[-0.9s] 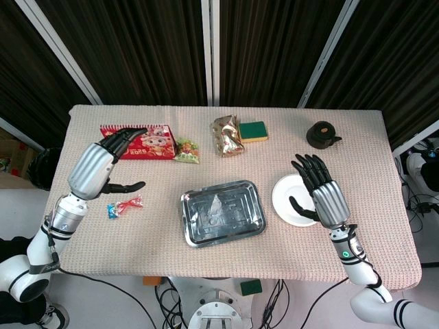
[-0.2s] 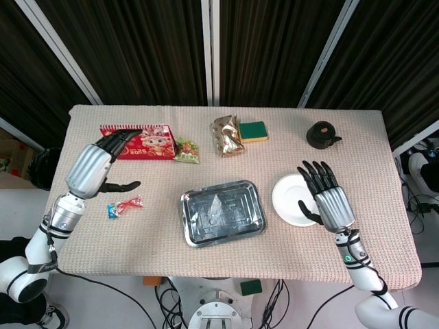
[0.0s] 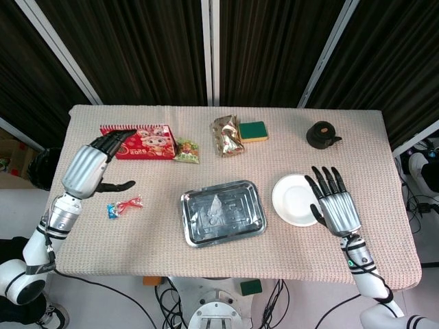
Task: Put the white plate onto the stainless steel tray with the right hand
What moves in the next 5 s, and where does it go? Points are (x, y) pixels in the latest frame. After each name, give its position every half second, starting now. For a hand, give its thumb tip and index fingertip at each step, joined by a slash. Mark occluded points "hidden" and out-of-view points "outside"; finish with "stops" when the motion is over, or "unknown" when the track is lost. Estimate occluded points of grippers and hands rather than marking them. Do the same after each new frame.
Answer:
white plate: (299, 200) (299, 200) (299, 200) (299, 200) (299, 200) (298, 198) (297, 196) (298, 192) (273, 190) (222, 199) (212, 209)
left robot hand: (134, 182)/(136, 131) (115, 186)/(115, 138) (107, 188)/(105, 141) (107, 187)/(104, 141) (105, 188)/(103, 141) (104, 188)/(102, 142) (105, 189)/(102, 142) (105, 190)/(102, 143) (95, 190)/(89, 143) (82, 191)/(72, 143) (79, 192)/(69, 145)
right robot hand: (311, 205)/(305, 176) (341, 226)/(333, 198) (324, 229)/(315, 199) (311, 225)/(305, 200) (304, 221)/(299, 203) (302, 218)/(300, 205) (303, 212)/(302, 203) (305, 205)/(304, 197) (283, 199)/(281, 192) (233, 206)/(229, 199) (225, 217)/(220, 211)

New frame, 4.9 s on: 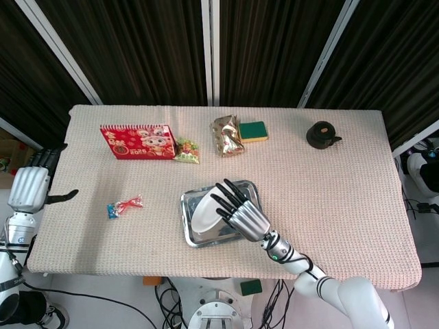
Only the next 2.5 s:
white plate: (210, 208) (222, 211) stops
left robot hand: (78, 191)/(67, 145) (84, 193)/(76, 147) stops
right robot hand: (222, 216)/(217, 210) (238, 222)/(233, 215) (241, 227)/(236, 217) (243, 231)/(233, 213) (245, 238)/(226, 207) (250, 244)/(230, 209)

